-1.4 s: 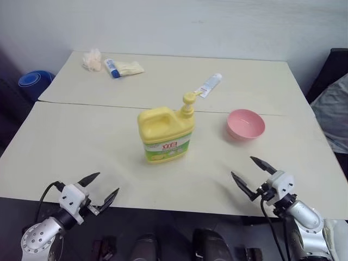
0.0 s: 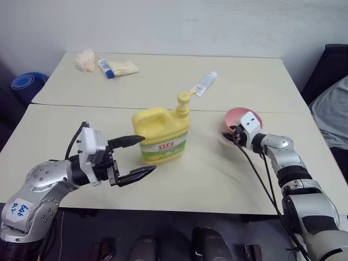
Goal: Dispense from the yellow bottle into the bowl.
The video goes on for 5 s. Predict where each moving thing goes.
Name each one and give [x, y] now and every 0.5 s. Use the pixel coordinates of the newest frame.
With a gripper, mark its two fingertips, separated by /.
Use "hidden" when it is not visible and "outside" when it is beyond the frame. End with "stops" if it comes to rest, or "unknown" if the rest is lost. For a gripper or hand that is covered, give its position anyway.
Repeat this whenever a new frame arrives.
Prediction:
yellow pump bottle: [162, 132] [163, 132] [163, 132] [165, 131] [167, 131] [166, 131] [167, 136] [167, 137] [165, 139] [165, 136] [165, 133]
pink bowl: [243, 123] [229, 104] [217, 89] [211, 89] [208, 91] [210, 95] [207, 96] [207, 98] [206, 102] [207, 102] [211, 104]
left gripper: [145, 138]/[157, 166] [156, 103]/[162, 119] [180, 78]/[181, 82] [196, 85]/[196, 88] [195, 93]/[195, 95] [196, 90]/[196, 92] [191, 96]/[191, 99] [190, 99]/[190, 102] [188, 109]/[188, 111] [184, 108]/[184, 110] [148, 113]/[148, 115]
right gripper: [221, 133]/[229, 127] [215, 119]/[220, 113] [207, 108]/[212, 101] [202, 109]/[207, 101] [200, 110]/[204, 103] [201, 113]/[206, 105] [198, 115]/[203, 107] [198, 117]/[203, 110] [197, 121]/[201, 114] [198, 120]/[203, 113] [203, 122]/[207, 115]

